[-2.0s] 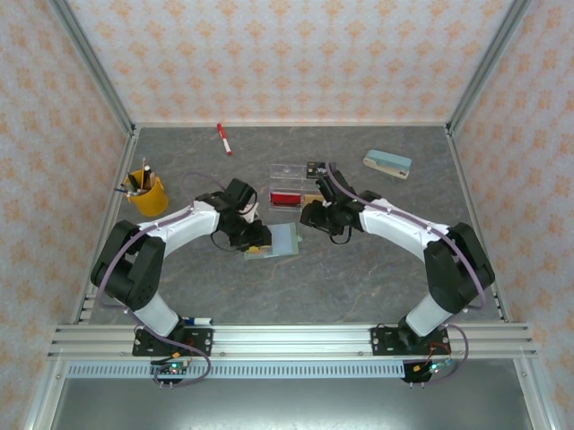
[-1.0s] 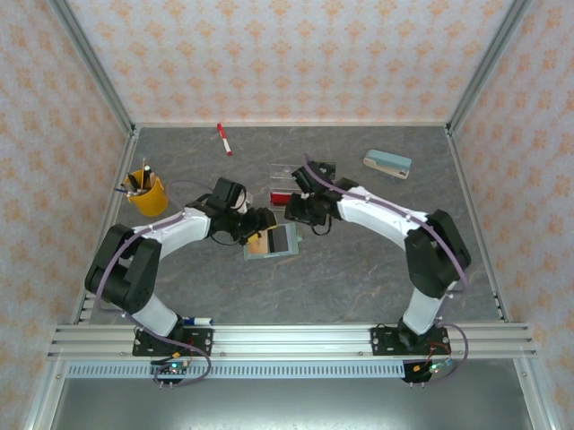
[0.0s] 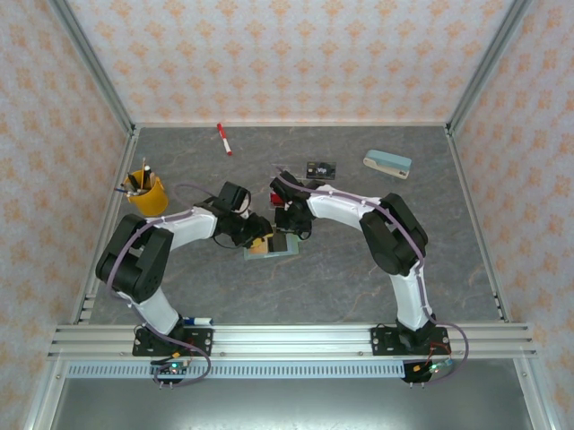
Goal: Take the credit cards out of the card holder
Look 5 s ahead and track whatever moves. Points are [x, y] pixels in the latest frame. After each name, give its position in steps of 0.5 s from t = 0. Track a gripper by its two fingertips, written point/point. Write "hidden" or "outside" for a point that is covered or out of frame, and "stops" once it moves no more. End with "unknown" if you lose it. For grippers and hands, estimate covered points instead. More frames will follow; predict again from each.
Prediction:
black credit card: [277, 239] [278, 239] [277, 238] [264, 232] [260, 210] [271, 186] [283, 171] [305, 161] [319, 163] stops
robot's left gripper: [264, 240]/[272, 235] [270, 238]/[274, 234] [271, 235]/[271, 235] [255, 231]/[255, 231] [255, 205]/[255, 205] [263, 186]/[263, 186] [258, 193]/[263, 187] [218, 200]/[244, 186] [209, 197]/[235, 184] [211, 202]/[237, 189] [214, 204]/[240, 190]
robot's right gripper: [282, 231]/[288, 232] [282, 231]/[287, 232] [282, 231]/[288, 232] [284, 227]/[292, 229] [273, 194]/[289, 201] [271, 183]/[278, 192] [276, 181]/[276, 181] [315, 152]/[315, 152] [322, 159]/[322, 159] [322, 168]/[322, 168] [319, 161]/[319, 161]

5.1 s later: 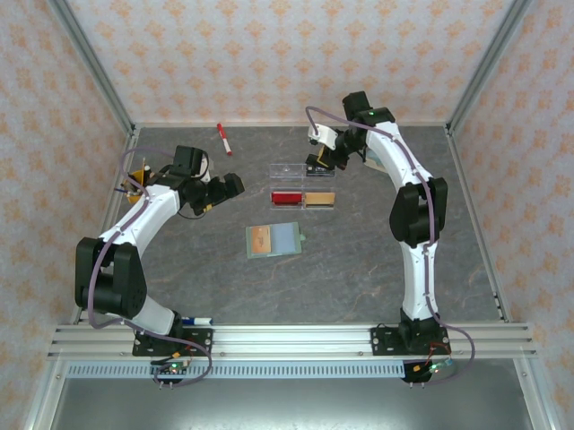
robot's left gripper: [214, 204]/[240, 190] [217, 207]/[242, 193] [218, 207]/[243, 193] [220, 208]/[244, 194] [220, 208]/[245, 194] [219, 211]/[244, 197] [214, 224]/[239, 209] [212, 234]/[237, 218] [239, 234]/[252, 224] [250, 236]/[255, 232] [250, 237]/[251, 236]
robot's right gripper: [320, 161]/[320, 161] [320, 160]/[320, 160] [323, 168]/[323, 167] [324, 169]/[324, 167] [323, 167]/[324, 162] [322, 161]/[327, 153] [307, 172]/[323, 168] [267, 220]/[281, 219] [260, 225]/[270, 227] [265, 227]/[272, 229] [265, 229]/[270, 230]

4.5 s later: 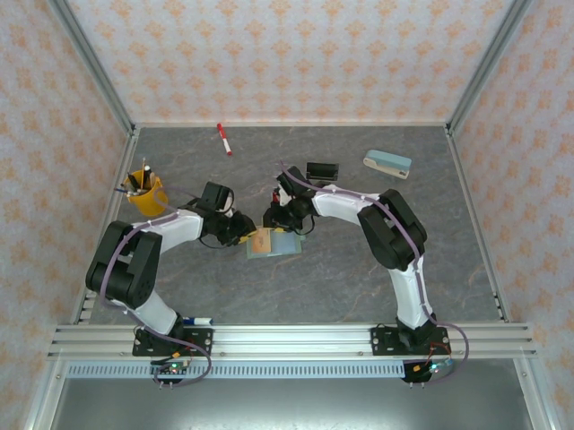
robot's right gripper: [265, 227]/[272, 229] [265, 229]/[270, 230] [266, 230]/[268, 231] [271, 232]/[271, 232] [279, 232]/[279, 232] [286, 231]/[286, 231] [279, 230]/[284, 232] [277, 231]/[282, 233] [278, 232]/[280, 233] [278, 230]/[278, 230] [288, 230]/[288, 230]

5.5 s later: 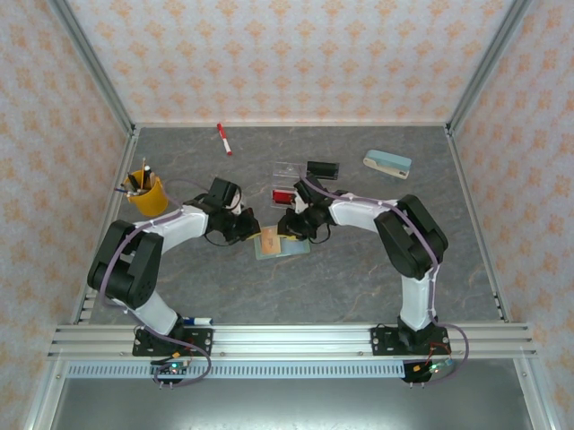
gold credit card: [270, 240] [269, 239] [271, 238] [275, 241] [276, 245] [276, 245] [276, 245] [277, 246] [276, 246] [289, 229] [306, 192]
robot's left gripper: [259, 233]/[259, 233] [259, 237]/[259, 237] [259, 238]/[259, 238] [257, 238]/[259, 237] [255, 228]/[262, 224] [264, 235]/[265, 235] [264, 240]/[265, 240] [265, 240]/[265, 240] [263, 239]/[266, 237] [244, 221]/[264, 213] [208, 212]/[236, 198]
robot's right gripper: [279, 234]/[284, 236] [277, 235]/[281, 236] [277, 236]/[277, 236] [289, 232]/[289, 233] [291, 223]/[291, 223] [283, 239]/[290, 239] [284, 244]/[290, 244] [281, 245]/[287, 246] [284, 246]/[284, 246] [295, 239]/[296, 239] [311, 184]/[311, 184]

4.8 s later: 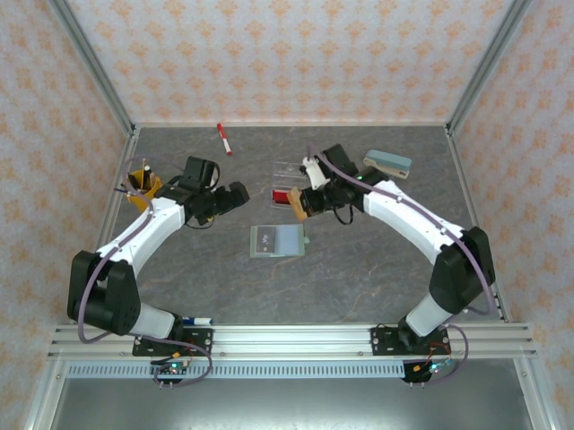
gold credit card: [297, 204] [320, 175] [322, 190] [322, 195] [322, 197] [321, 199] stops
robot's left gripper: [217, 212]/[244, 199] [206, 210]/[234, 195] [210, 209]/[238, 195] [215, 206]/[243, 192] [216, 206]/[244, 193] [218, 209]/[246, 195] [218, 209]/[246, 196] [218, 209]/[246, 196] [218, 209]/[245, 196] [214, 226]/[241, 212] [214, 233]/[240, 219]
robot's right gripper: [304, 205]/[304, 205] [327, 177]/[327, 176] [329, 192]/[329, 192] [327, 188]/[327, 188] [330, 193]/[330, 192] [326, 193]/[326, 193] [323, 193]/[323, 193] [321, 194]/[321, 192] [321, 194]/[322, 189] [295, 193]/[302, 188] [270, 233]/[285, 231]

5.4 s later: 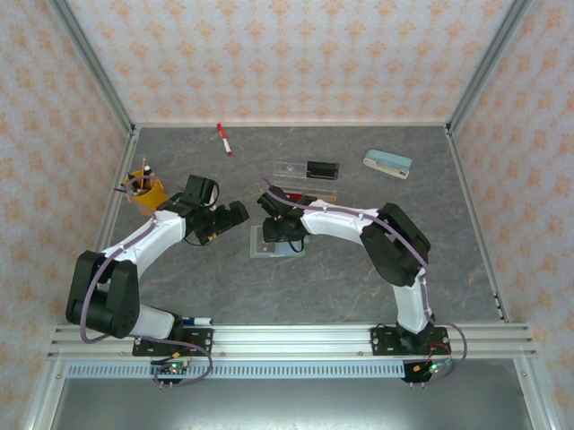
robot's left gripper: [218, 233]/[244, 218] [234, 238]/[252, 226] [254, 240]/[261, 236] [258, 240]/[263, 237] [262, 242]/[267, 239] [272, 237]/[278, 233] [283, 236]/[291, 231] [262, 233]/[271, 227] [268, 237]/[275, 232] [272, 239]/[277, 236] [275, 238]/[281, 235]
robot's right gripper: [270, 235]/[285, 234] [276, 236]/[286, 235] [277, 236]/[284, 236] [278, 236]/[284, 236] [278, 236]/[283, 236] [284, 220]/[296, 222] [300, 217]/[313, 219] [287, 230]/[293, 230] [291, 238]/[294, 238] stops

